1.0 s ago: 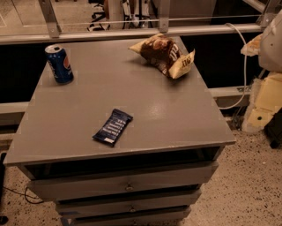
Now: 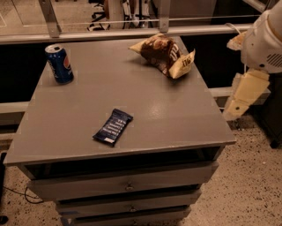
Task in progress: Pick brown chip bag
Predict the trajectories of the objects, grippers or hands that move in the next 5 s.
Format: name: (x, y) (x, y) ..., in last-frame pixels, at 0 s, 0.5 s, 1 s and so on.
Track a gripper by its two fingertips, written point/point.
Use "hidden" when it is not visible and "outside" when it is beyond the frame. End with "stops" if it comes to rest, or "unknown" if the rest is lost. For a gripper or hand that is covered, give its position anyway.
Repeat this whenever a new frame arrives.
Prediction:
brown chip bag: (163, 56) (163, 56) (163, 56) (163, 56) (163, 56) (162, 56) (159, 58) (156, 61) (153, 63) (153, 70) (153, 73)
robot gripper with yellow fingers: (228, 118)/(228, 45) (202, 92)/(210, 31) (182, 73)/(199, 22) (170, 72)/(187, 34) (163, 71)/(178, 45) (165, 60)/(173, 46) (166, 53)/(169, 46) (165, 50)/(165, 46) (160, 48)/(161, 45) (155, 26)/(155, 22) (152, 14)/(152, 10)

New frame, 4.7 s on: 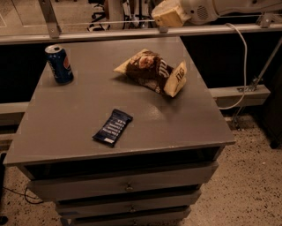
brown chip bag: (153, 73) (153, 73) (153, 73) (153, 73) (153, 73) (153, 73) (153, 73) (152, 72) (147, 75) (142, 77) (140, 73)
robot gripper with yellow fingers: (154, 19)/(153, 14) (152, 12)/(151, 7) (159, 23)/(158, 18) (158, 44)/(164, 28) (156, 63)/(170, 32) (153, 80)/(173, 38) (151, 92)/(170, 52) (151, 91)/(167, 62) (152, 85)/(161, 68) (152, 78)/(156, 68) (151, 71)/(156, 60)

